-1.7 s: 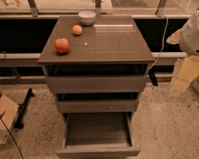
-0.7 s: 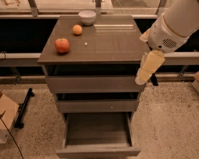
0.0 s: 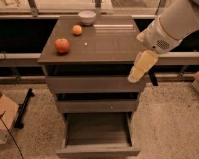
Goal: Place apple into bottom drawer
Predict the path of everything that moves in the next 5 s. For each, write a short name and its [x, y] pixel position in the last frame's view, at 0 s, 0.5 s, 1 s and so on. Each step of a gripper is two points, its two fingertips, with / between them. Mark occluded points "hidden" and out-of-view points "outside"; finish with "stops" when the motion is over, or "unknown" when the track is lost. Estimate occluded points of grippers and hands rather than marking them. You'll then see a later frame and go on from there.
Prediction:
red apple: [62, 46] [62, 46] [62, 46] [62, 46] [62, 46] [62, 46] [62, 46] [62, 46] [62, 46] [65, 45] [69, 51]
robot gripper: [132, 80]/[137, 38] [109, 67]/[119, 28] [95, 60]/[108, 23] [87, 56]/[100, 23] [80, 56]/[95, 26] [69, 55]/[85, 31] [61, 55]/[76, 34] [53, 54]/[67, 35] [50, 50]/[58, 38] [55, 48]/[61, 38] [59, 54]/[66, 43]

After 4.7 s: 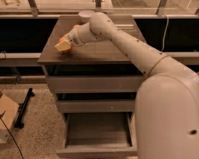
red apple: [66, 45] [71, 54] [75, 63] [82, 75] [91, 92] [97, 105] [95, 110] [93, 115] [93, 119] [92, 120] [90, 120]
robot gripper: [57, 47]/[63, 38] [61, 57]/[68, 46] [65, 67]/[73, 54] [71, 79]/[80, 65] [81, 96]/[90, 83] [87, 108]/[96, 96] [85, 113]/[93, 101] [84, 118]/[92, 107] [84, 121]/[91, 112] [84, 122]/[91, 113] [82, 122]/[89, 113]

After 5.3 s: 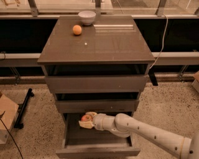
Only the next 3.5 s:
red apple: [87, 120] [86, 120] [85, 121] [83, 124] [84, 127] [86, 130] [87, 131] [88, 131]
robot gripper: [80, 122]/[86, 113] [79, 123]/[85, 114] [78, 123]/[84, 115] [76, 126]/[82, 118] [78, 129]/[84, 121] [80, 131]/[86, 125] [81, 132]/[88, 126] [81, 133]/[88, 127]

